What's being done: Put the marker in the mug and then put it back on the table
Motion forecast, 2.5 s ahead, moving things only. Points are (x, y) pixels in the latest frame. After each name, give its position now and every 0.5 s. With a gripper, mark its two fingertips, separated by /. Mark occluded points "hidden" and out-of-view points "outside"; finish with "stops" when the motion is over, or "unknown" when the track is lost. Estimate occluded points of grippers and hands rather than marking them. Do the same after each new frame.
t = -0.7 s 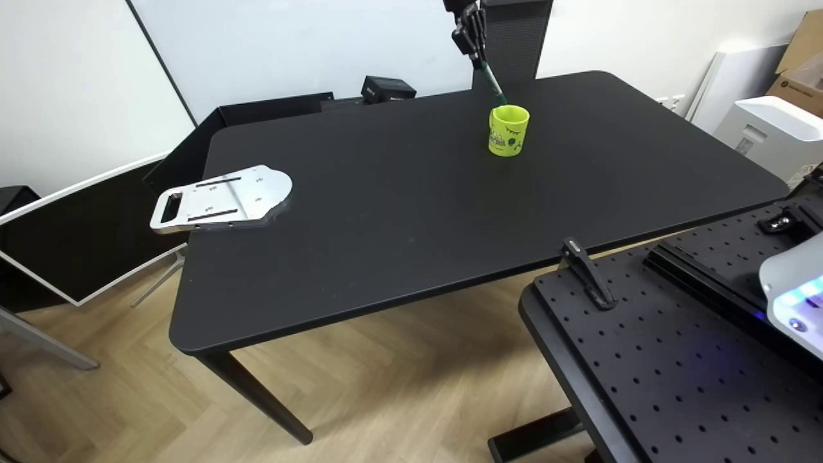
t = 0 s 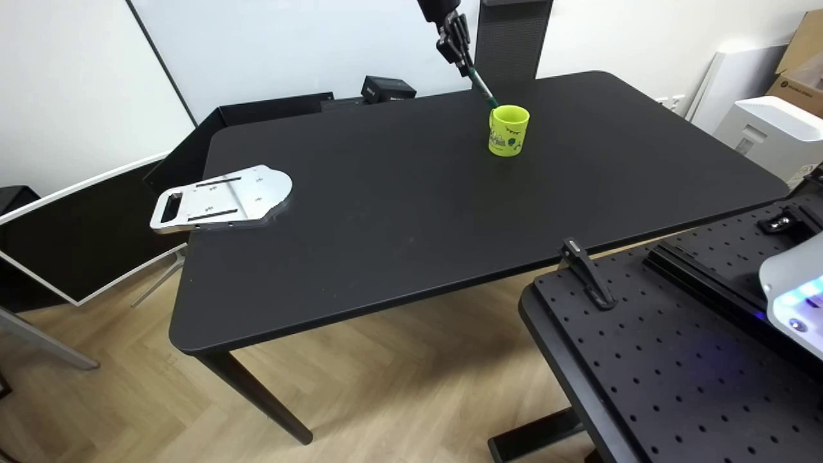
green and white marker: (482, 86) (463, 96) (447, 111) (444, 131) (446, 141) (443, 152)
gripper: (469, 69)/(466, 74) (451, 80)/(450, 86) (435, 97)/(435, 103) (431, 118)/(431, 124) (428, 131)/(427, 137) (424, 136)/(421, 143)

